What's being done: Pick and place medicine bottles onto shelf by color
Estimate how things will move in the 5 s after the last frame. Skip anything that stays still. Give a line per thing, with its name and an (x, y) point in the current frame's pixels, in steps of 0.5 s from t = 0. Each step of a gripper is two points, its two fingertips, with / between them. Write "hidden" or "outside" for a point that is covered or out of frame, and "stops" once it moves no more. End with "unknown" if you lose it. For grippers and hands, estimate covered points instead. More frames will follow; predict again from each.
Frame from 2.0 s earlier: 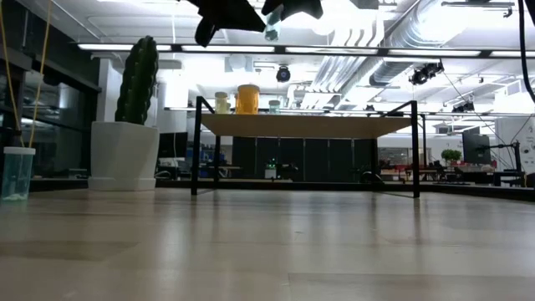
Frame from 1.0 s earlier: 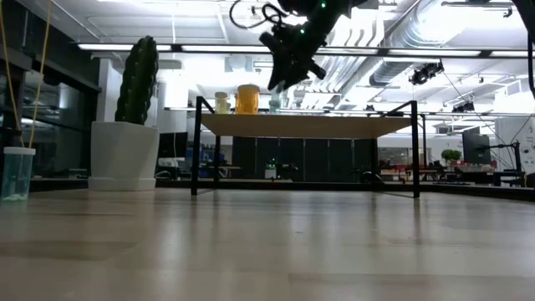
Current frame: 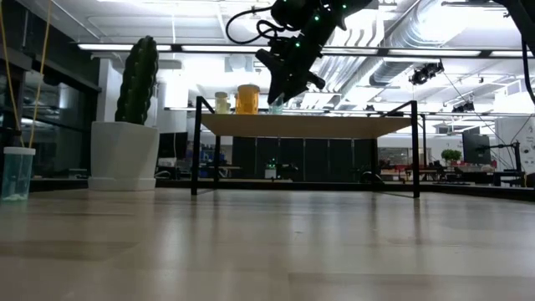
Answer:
robot's left gripper: outside outside outside outside outside outside outside (167, 8)/outside (56, 94)/(14, 70) (34, 143)/outside (44, 157)/(0, 164)
robot's right gripper: (269, 103)/(277, 105) (267, 103)/(275, 105) (267, 103)/(276, 106) (271, 100)/(282, 104) (320, 77)/(325, 85) outside/(329, 20) outside/(328, 14) outside/(328, 15) outside/(328, 16) stops

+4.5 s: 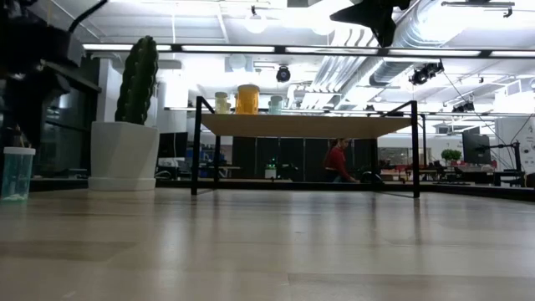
teal medicine bottle: (17, 174) (16, 174) (16, 174) (33, 167) (120, 130) (207, 94) (276, 70) (275, 95) (276, 103) stops
robot's left gripper: (34, 143)/outside (44, 157)/(0, 164) (33, 160)/(12, 163) (30, 161)/(15, 162) (103, 39)/(91, 29) (242, 5)/(240, 2) (279, 64)/(279, 63) (277, 90)/(277, 91) (279, 94)/(278, 95) (282, 94)/(281, 95) (272, 55)/(276, 48)

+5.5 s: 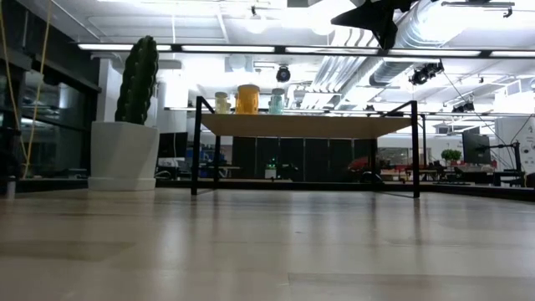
robot's left gripper: outside outside outside outside (149, 4)/(149, 4) (133, 58)/(133, 58) (134, 64)/(134, 64) stops
robot's right gripper: outside/(330, 22) outside/(329, 19) outside outside outside outside outside (430, 17)/(430, 17) (417, 73)/(417, 73) (419, 82)/(419, 82) (419, 82)/(419, 82)

